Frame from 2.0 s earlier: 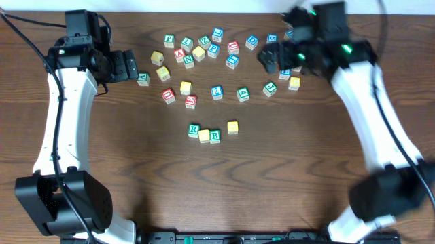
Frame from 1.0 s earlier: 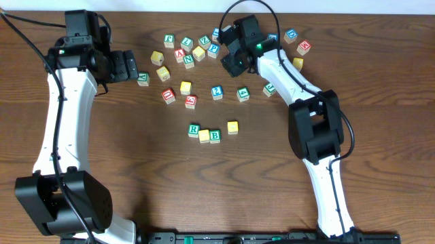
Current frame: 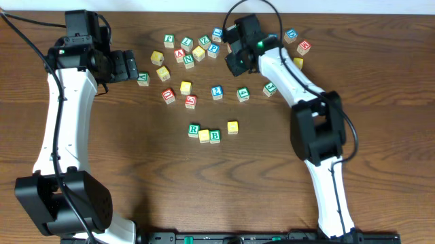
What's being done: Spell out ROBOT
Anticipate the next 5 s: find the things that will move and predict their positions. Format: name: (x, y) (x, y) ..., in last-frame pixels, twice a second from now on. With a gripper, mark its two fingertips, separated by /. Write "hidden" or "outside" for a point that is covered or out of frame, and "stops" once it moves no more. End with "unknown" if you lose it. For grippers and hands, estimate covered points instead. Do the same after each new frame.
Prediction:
blue T block: hidden (262, 83) (251, 122) (250, 123) (251, 125) (251, 125) hidden hidden (251, 125) (251, 125) hidden
robot's right gripper: (232, 62)/(237, 59) (258, 79)/(265, 77) (246, 117)/(252, 116) (245, 118)/(252, 117) (244, 126)/(257, 124) (232, 115)/(243, 113) (186, 113)/(195, 111) (176, 122)/(184, 121) (175, 129)/(181, 128) (186, 134)/(192, 133) (184, 124)/(193, 121)

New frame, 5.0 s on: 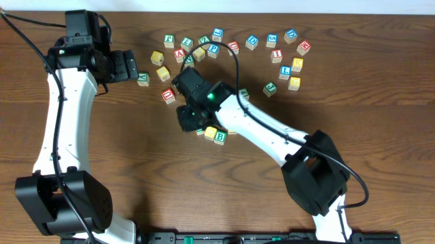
blue T block: hidden (251, 125) (249, 125) (242, 127) (241, 128) (241, 128) (241, 128) hidden hidden hidden (241, 128)
robot's right gripper: (184, 124)/(193, 121) (243, 111)/(250, 111) (261, 122)/(267, 122) (248, 125)/(254, 125) (248, 124)/(254, 124) (223, 132)/(229, 131) (206, 143)/(208, 142) (211, 153)/(213, 152) (216, 145)/(218, 144) (219, 139)/(220, 139) (222, 122)/(225, 121)

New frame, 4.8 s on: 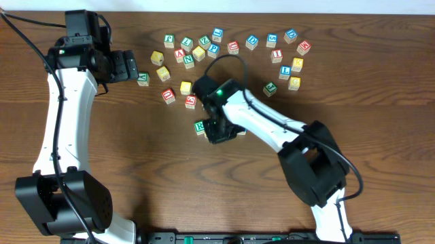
yellow O block: hidden (231, 123) (234, 124) (237, 126) (238, 127) (239, 127) (240, 127) (240, 127) (240, 127) hidden hidden
robot's right gripper: (220, 138)/(223, 137) (220, 108)/(221, 108) (224, 117)/(224, 117) (229, 122)/(229, 122) (237, 118)/(237, 118) (264, 117)/(264, 117) (264, 135)/(264, 135) (252, 143)/(252, 143) (250, 136)/(250, 136) (241, 126)/(241, 126) (194, 116)/(195, 116)

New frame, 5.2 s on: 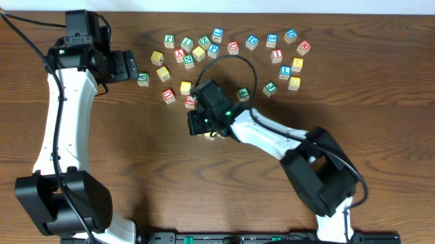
green B block: (223, 130) (224, 131) (224, 131) hidden hidden hidden hidden hidden (227, 127) (229, 127) (233, 127)
robot's right gripper: (190, 123)/(190, 123) (189, 126)/(189, 126) (200, 126)/(200, 126) (213, 142)/(213, 142) (214, 142)/(214, 142) (221, 136)/(221, 136) (224, 133)/(224, 133) (219, 122)/(219, 122) (216, 117)/(216, 117) (221, 124)/(221, 124) (224, 120)/(224, 120)

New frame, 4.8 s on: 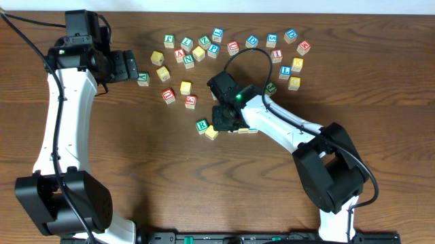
green R block: (202, 127) (202, 127) hidden hidden hidden (200, 128) (193, 132) (189, 134) stops
robot's right gripper: (224, 123)/(224, 123) (214, 117)/(214, 117) (202, 124)/(202, 124) (199, 127)/(199, 127) (209, 115)/(209, 115) (208, 118)/(208, 118) (197, 124)/(197, 124) (197, 133)/(197, 133) (204, 137)/(204, 137) (212, 134)/(212, 134) (215, 129)/(216, 128)

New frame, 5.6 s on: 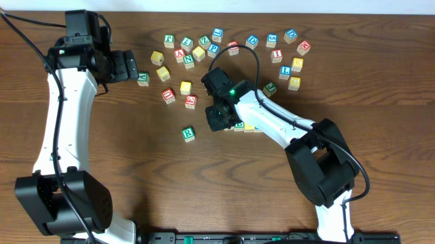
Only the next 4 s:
green R block: (188, 134) (188, 134) (188, 134) (188, 134) hidden (200, 129) (214, 127) (220, 124) (222, 121)
robot's right gripper: (219, 121)/(219, 121) (221, 119)/(221, 119) (186, 117)/(188, 117) (175, 130)/(176, 130) (176, 136)/(176, 136) (187, 128)/(187, 128) (204, 126)/(204, 126) (209, 122)/(210, 122) (211, 111)/(213, 111)

